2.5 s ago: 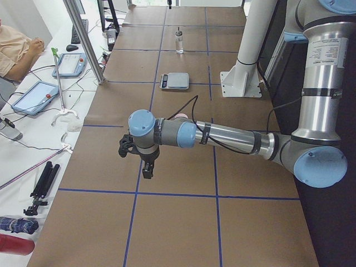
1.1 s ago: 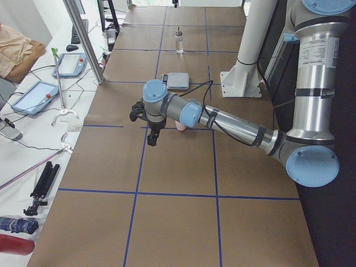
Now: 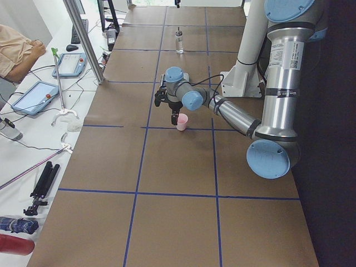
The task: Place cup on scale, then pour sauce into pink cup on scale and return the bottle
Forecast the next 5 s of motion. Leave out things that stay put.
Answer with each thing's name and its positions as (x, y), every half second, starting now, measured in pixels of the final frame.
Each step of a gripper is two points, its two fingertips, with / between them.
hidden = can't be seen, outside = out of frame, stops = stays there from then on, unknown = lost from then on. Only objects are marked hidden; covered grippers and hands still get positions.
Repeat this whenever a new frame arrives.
pink cup: (182, 122) (182, 122) (182, 121) (182, 119) (178, 104) (173, 84) (171, 73) (172, 74) stops
robot's left gripper: (176, 124)/(178, 111) (176, 130)/(178, 119) (178, 129)/(180, 120) (180, 125)/(180, 123) (177, 101)/(177, 101) (174, 77)/(174, 77) (173, 75)/(173, 75) (174, 75)/(174, 75) (175, 75)/(175, 75) (176, 76)/(176, 72) (174, 69)/(174, 62)

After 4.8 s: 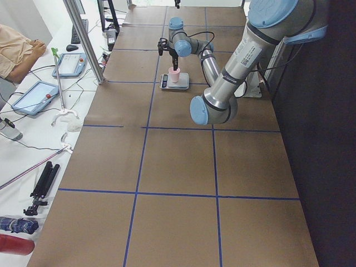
robot's left gripper: (176, 70)/(175, 65) (173, 68)/(173, 61) (173, 67)/(172, 60) (172, 67)/(172, 60) (171, 67)/(170, 60) (170, 67)/(169, 59) (171, 67)/(170, 59) (171, 69)/(170, 60) (165, 82)/(166, 73) (161, 98)/(163, 90) (162, 103)/(164, 95)
robot's right gripper: (180, 10)/(178, 8) (179, 17)/(177, 15) (185, 30)/(184, 28) (191, 38)/(189, 35) (189, 42)/(187, 38) (186, 44)/(185, 39) (185, 46)/(185, 40) (183, 48)/(183, 41) stops

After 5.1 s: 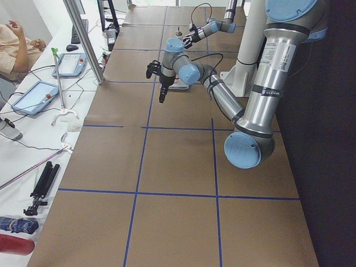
robot's right gripper: (181, 49)/(182, 43) (180, 50)/(181, 43) (178, 49)/(179, 43) (177, 48)/(178, 44) (175, 47)/(176, 43) (174, 49)/(174, 43) (173, 52)/(173, 46) (174, 54)/(173, 47) (173, 55)/(171, 47) (170, 53)/(168, 44) (170, 54)/(169, 45)

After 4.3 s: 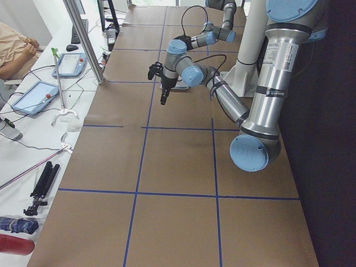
robot's left gripper: (163, 104)/(166, 97) (163, 104)/(166, 97) (163, 105)/(166, 97) (162, 108)/(166, 100) (160, 112)/(165, 105) stops

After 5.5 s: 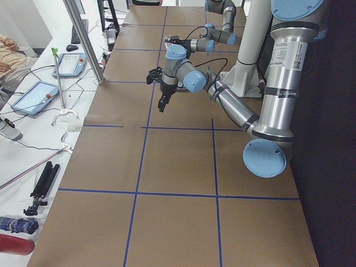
robot's right gripper: (168, 48)/(166, 42) (168, 46)/(166, 40) (169, 49)/(167, 41) (171, 53)/(170, 44) (172, 57)/(172, 49) (171, 54)/(173, 49) (173, 49)/(175, 45) stops

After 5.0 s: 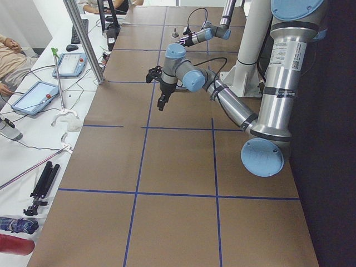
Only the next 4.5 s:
robot's left gripper: (161, 110)/(166, 102) (161, 110)/(166, 102) (161, 110)/(166, 102) (161, 110)/(166, 102) (161, 111)/(166, 103) (161, 111)/(166, 103) (162, 107)/(166, 99) (162, 105)/(166, 97) (161, 106)/(165, 98) (147, 120)/(154, 112)
robot's right gripper: (174, 50)/(175, 46) (174, 50)/(175, 45) (174, 50)/(176, 44) (179, 51)/(180, 45) (184, 47)/(185, 41) (187, 41)/(187, 36) (186, 39)/(185, 32) (181, 30)/(180, 24) (176, 18)/(174, 12) (176, 11)/(173, 6)

